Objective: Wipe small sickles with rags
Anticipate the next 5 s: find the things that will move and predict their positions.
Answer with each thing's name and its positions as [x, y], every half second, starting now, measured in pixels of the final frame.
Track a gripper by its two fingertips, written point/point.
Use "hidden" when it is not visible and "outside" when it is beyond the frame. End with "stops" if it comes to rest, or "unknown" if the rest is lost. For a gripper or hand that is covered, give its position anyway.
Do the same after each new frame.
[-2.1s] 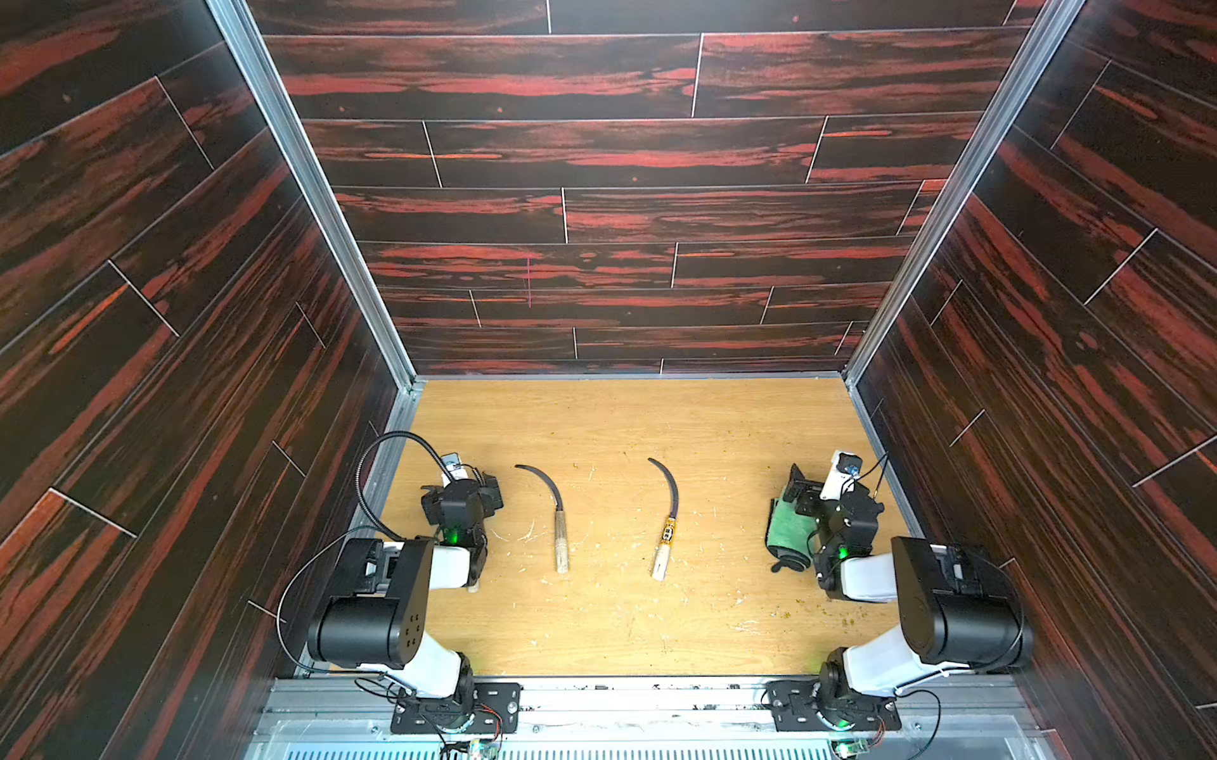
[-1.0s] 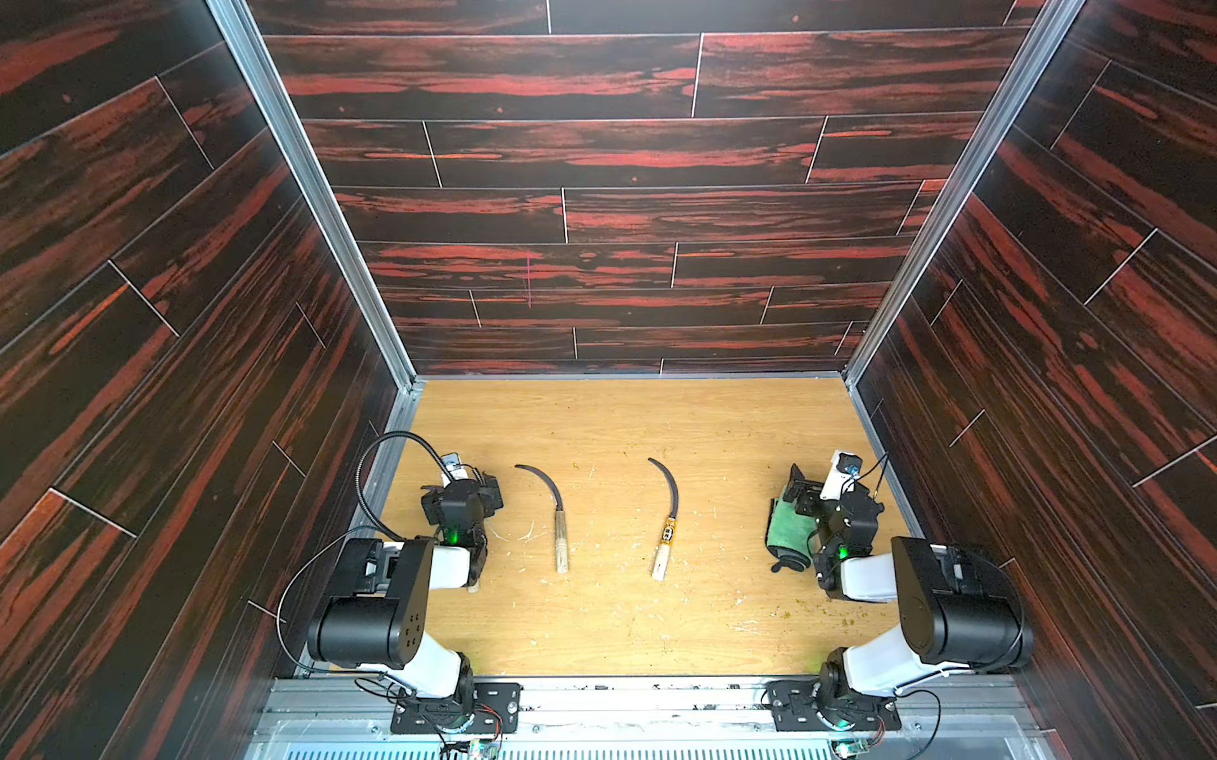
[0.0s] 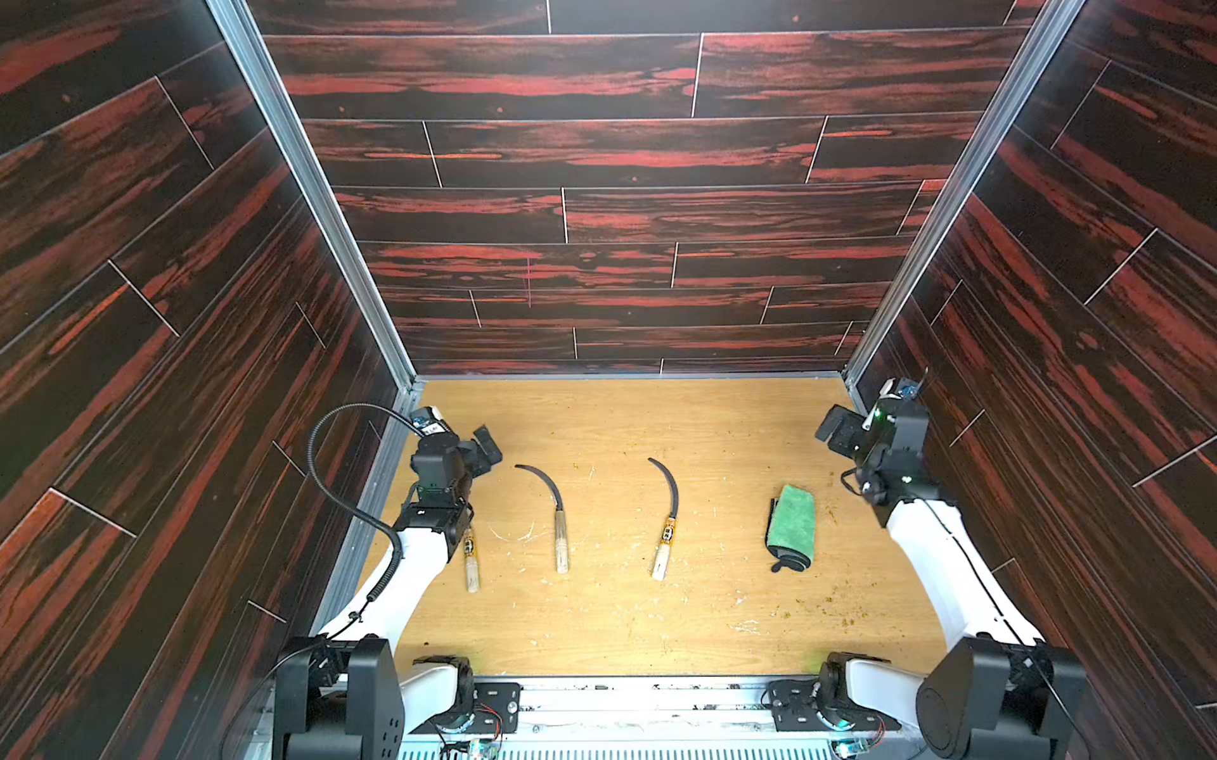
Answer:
green rag with black trim: [791, 528] [791, 528] [791, 528] [790, 528] [788, 525] [787, 509] [787, 495] [785, 493] [784, 491] stops
left gripper: [472, 445]/[493, 443] [520, 470]/[544, 464] [555, 480]/[576, 478] [575, 479]/[596, 479] [602, 504]/[620, 505] [631, 542]/[651, 545] [650, 569]/[673, 573] stops
right gripper: [827, 420]/[842, 445] [806, 479]/[848, 516] [790, 506]/[832, 537] [786, 512]/[819, 539] [788, 514]/[807, 533] [788, 504]/[801, 517] [787, 493]/[798, 505] [785, 490]/[796, 503] [783, 488]/[794, 501] [778, 487]/[789, 500] [773, 485]/[784, 498]

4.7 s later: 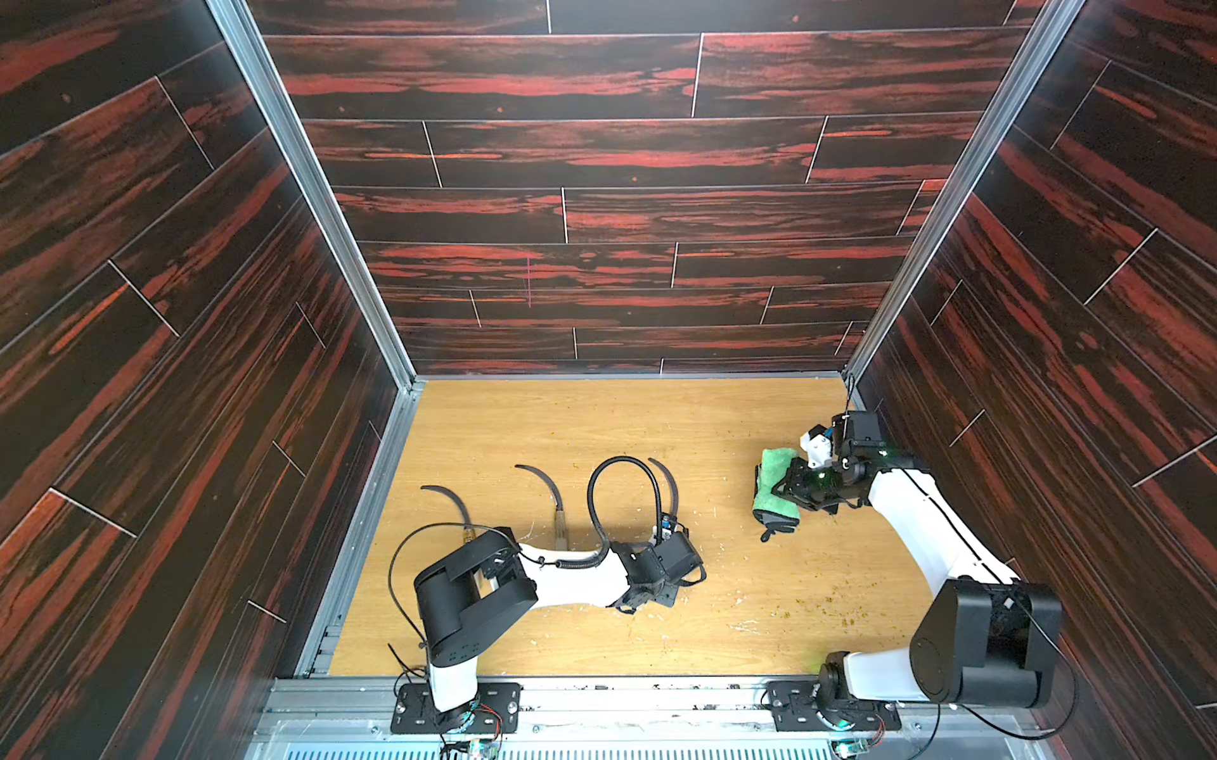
green rag with black trim: [778, 490] [774, 486] [729, 496] [693, 517] [673, 529] [678, 526] [679, 524] [675, 532] [683, 533] [691, 533] [704, 530]
right gripper: [776, 488]/[787, 500] [770, 483]/[782, 496] [727, 491]/[738, 503] [692, 507]/[704, 520] [674, 517]/[685, 529] [679, 516]/[690, 527] [677, 515]/[689, 526] [673, 523]/[684, 534] [682, 524]/[693, 535] [691, 525]/[702, 537] [703, 523]/[715, 535]

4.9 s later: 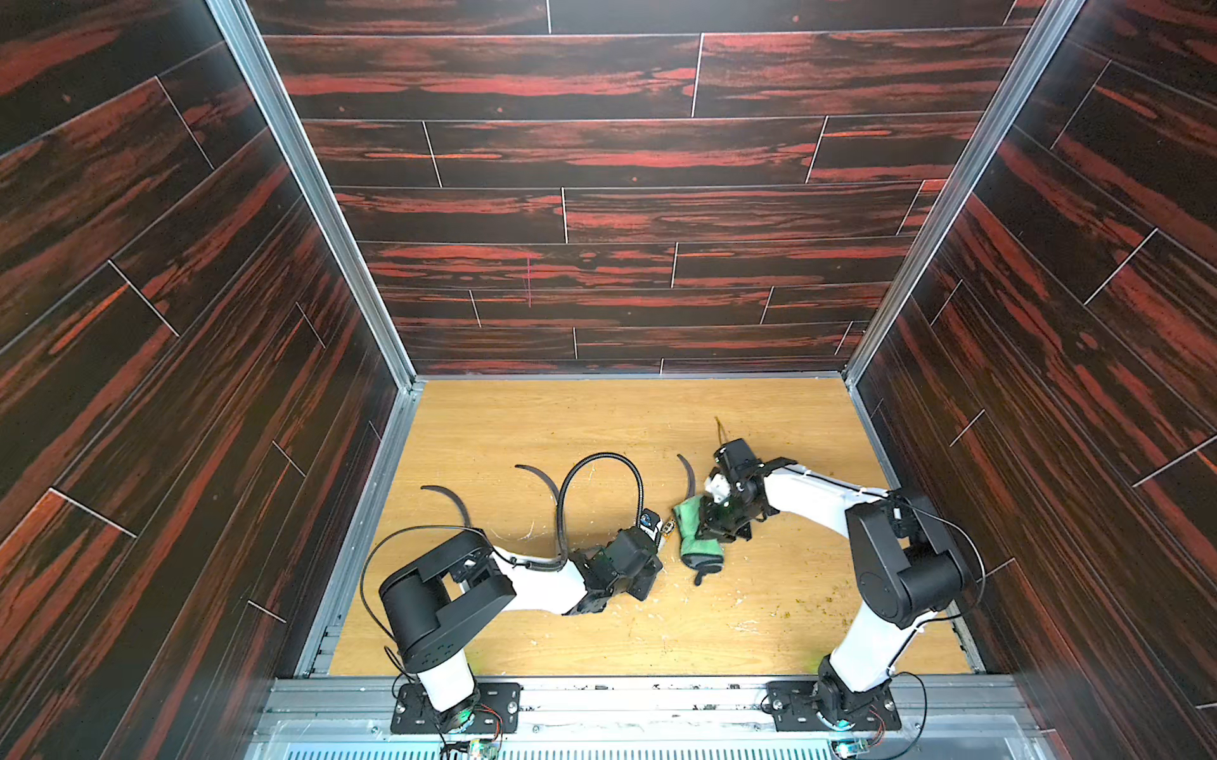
small sickle with yellow-labelled wooden handle: [673, 519] [674, 518] [675, 517] [675, 519] [676, 528] [677, 538] [677, 544] [677, 545] stops
green rag with black trim: [698, 534] [726, 516] [750, 502] [749, 504] [729, 515] [708, 527] [697, 530] [698, 522] [705, 509] [718, 486] [734, 475]
right gripper: [698, 526]/[709, 538] [725, 512]/[737, 522] [748, 499]/[759, 509] [747, 500]/[759, 511] [728, 510]/[739, 521] [708, 520]/[719, 532] [696, 522]/[707, 534] [696, 513]/[708, 525] [703, 499]/[714, 510] [716, 477]/[727, 488] [730, 467]/[742, 479]

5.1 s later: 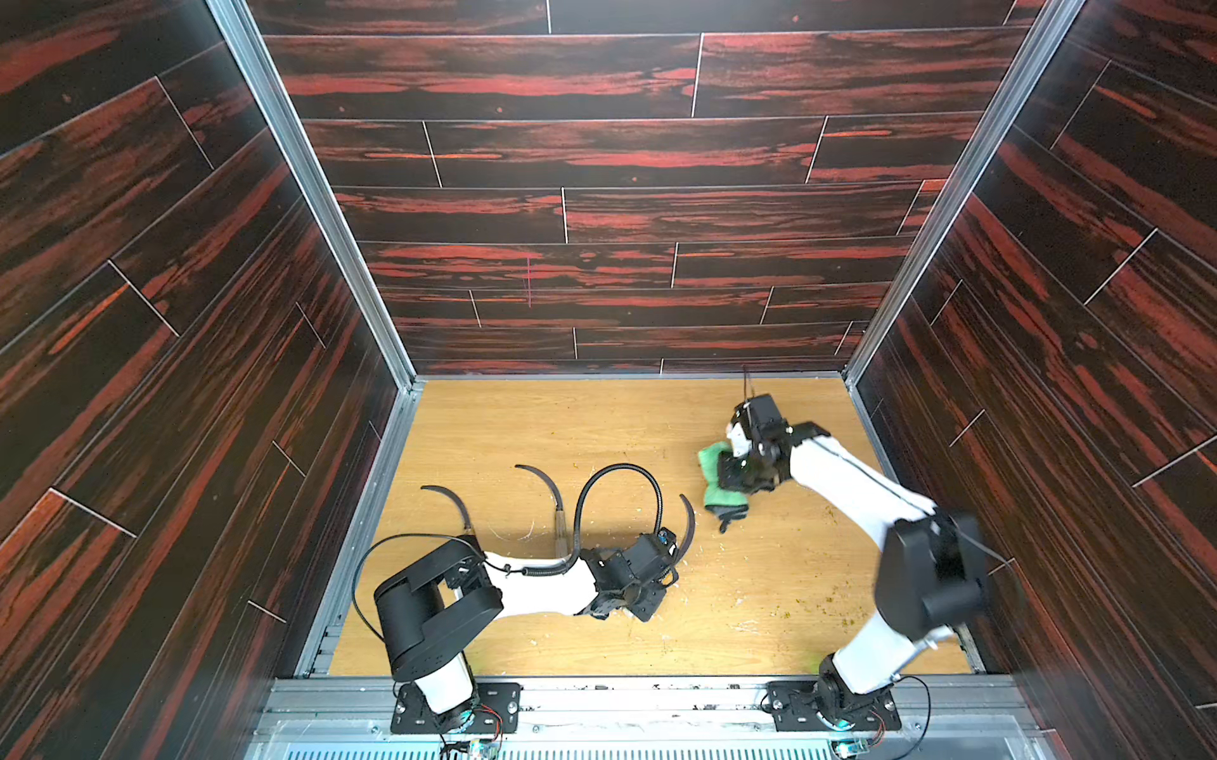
green rag with black trim: [723, 481] [703, 505] [687, 517] [691, 478] [701, 481] [697, 520] [691, 529] [692, 493] [710, 465] [733, 468] [747, 478]
right gripper: [721, 475]/[732, 486] [702, 498]/[713, 510] [687, 509]/[698, 521] [690, 472]/[701, 483] [699, 477]/[710, 488] [696, 513]/[707, 525] [689, 520]/[700, 531] [690, 484]/[701, 496] [708, 459]/[720, 470] [731, 464]/[743, 476] [745, 476]/[757, 487]

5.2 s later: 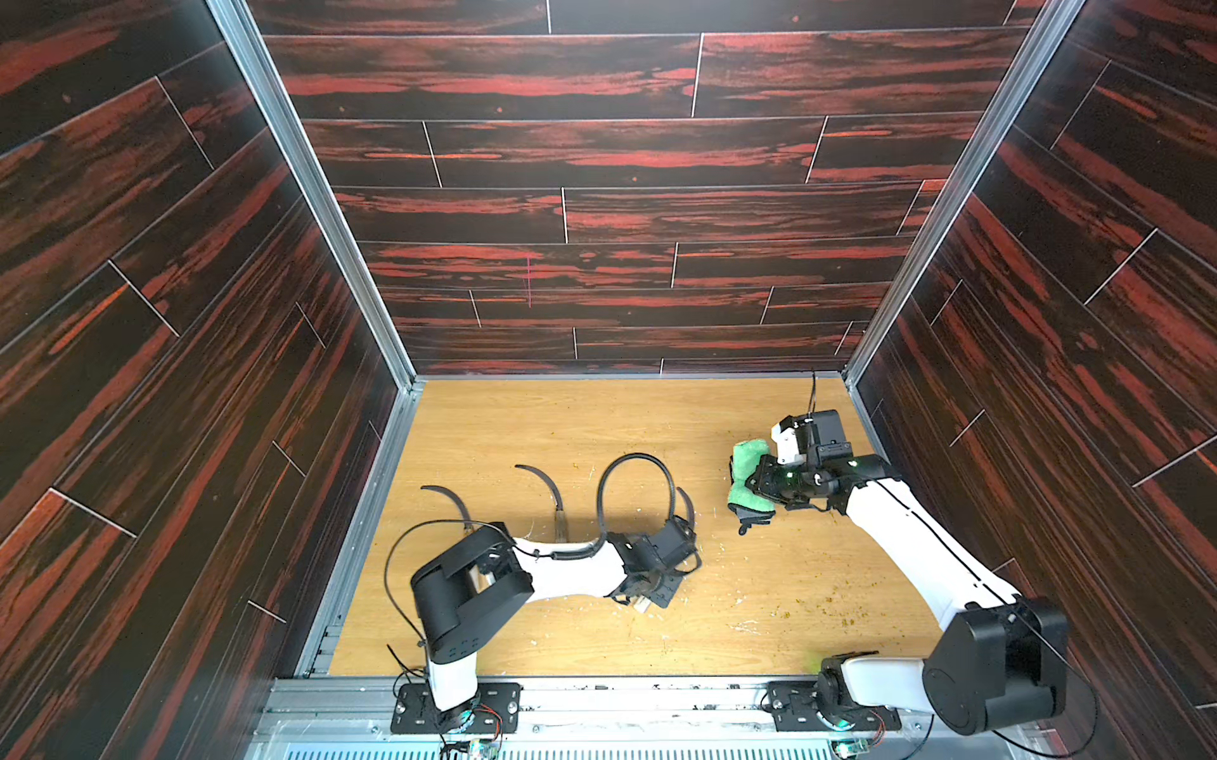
small sickle with yellow-labelled wooden handle: [675, 547] [668, 487] [690, 471] [702, 456] [707, 444] [694, 443] [690, 442] [693, 441] [695, 439] [693, 446] [695, 456]
green rag with black trim: [751, 481] [732, 483] [724, 465] [720, 471] [716, 481] [711, 484] [707, 488] [703, 493] [699, 499] [707, 492] [713, 475]
left gripper: [658, 568]/[671, 576] [661, 510]/[670, 516] [687, 486]/[692, 495] [700, 471]/[705, 480] [705, 461]/[710, 469] [692, 459]/[696, 468] [687, 457]/[691, 467] [688, 455]/[691, 465] [688, 453]/[692, 464] [687, 461]/[691, 470] [688, 472]/[691, 480]
right gripper: [749, 479]/[761, 490] [730, 479]/[739, 490] [719, 461]/[727, 473] [720, 468]/[726, 480] [720, 479]/[726, 490] [708, 480]/[715, 490] [701, 484]/[708, 493] [696, 489]/[704, 499] [691, 495]/[699, 504] [699, 490]/[707, 499] [706, 472]/[713, 481]

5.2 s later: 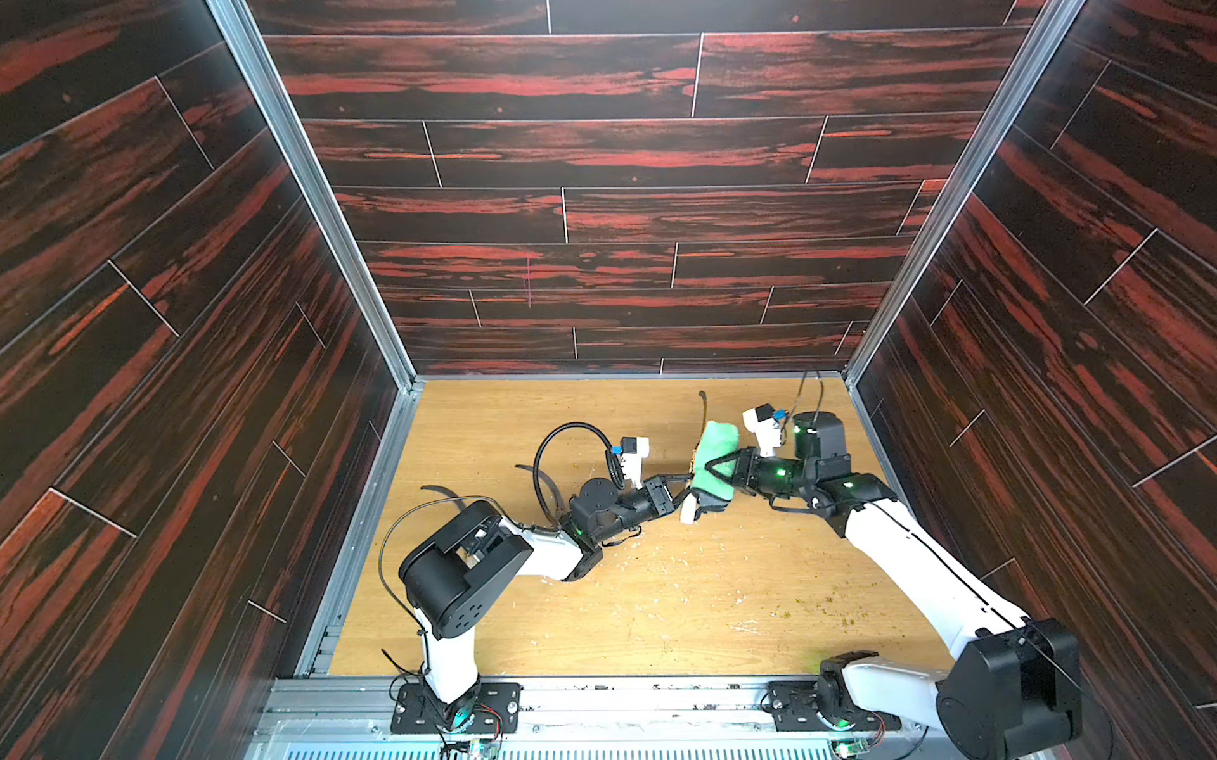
small sickle with yellow-labelled wooden handle: [696, 460] [687, 454] [670, 463] stops
green rag with black trim: [715, 467] [717, 522] [730, 536] [736, 538] [742, 538] [748, 542] [745, 541] [730, 550] stops
left gripper: [688, 477]/[692, 484] [681, 467]/[687, 475] [664, 478]/[670, 486] stops
right gripper: [707, 464]/[715, 473] [709, 519]/[719, 528] [723, 529]/[735, 540] [725, 529]/[747, 540] [728, 526]/[760, 538] [731, 526]/[770, 538] [728, 521]/[761, 535] [716, 511]/[739, 523] [687, 480]/[702, 495] [675, 472]/[686, 485] [669, 471]/[675, 481]

